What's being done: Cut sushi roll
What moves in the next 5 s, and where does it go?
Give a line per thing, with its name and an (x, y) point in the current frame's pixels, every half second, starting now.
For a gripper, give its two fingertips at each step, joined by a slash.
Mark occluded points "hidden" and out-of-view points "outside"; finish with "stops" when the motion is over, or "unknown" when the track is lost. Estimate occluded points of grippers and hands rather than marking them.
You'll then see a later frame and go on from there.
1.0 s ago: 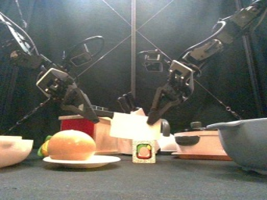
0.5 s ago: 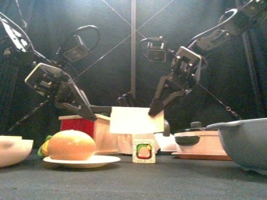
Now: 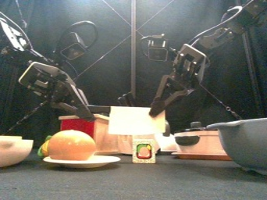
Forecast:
toy cleaver with black handle: (132, 119) (131, 126) (131, 135) (129, 142) (130, 144) (128, 138) (126, 121) (123, 104) (121, 98) (122, 96) (122, 96)
left gripper: (93, 120)/(92, 113) (92, 126)/(91, 119) (89, 133)/(89, 126) (83, 139)/(85, 133) (81, 140)/(84, 134) (81, 134)/(84, 127) (83, 117)/(85, 111) (86, 100)/(87, 94) (85, 94)/(86, 89) (86, 95)/(87, 89) (87, 96)/(88, 91)
right gripper: (152, 116)/(151, 112) (152, 124)/(151, 120) (151, 132)/(151, 128) (149, 138)/(149, 134) (152, 141)/(151, 136) (151, 135)/(150, 130) (148, 120)/(147, 115) (145, 105)/(145, 100) (141, 99)/(142, 94) (140, 92)/(142, 88) (141, 85)/(142, 85)

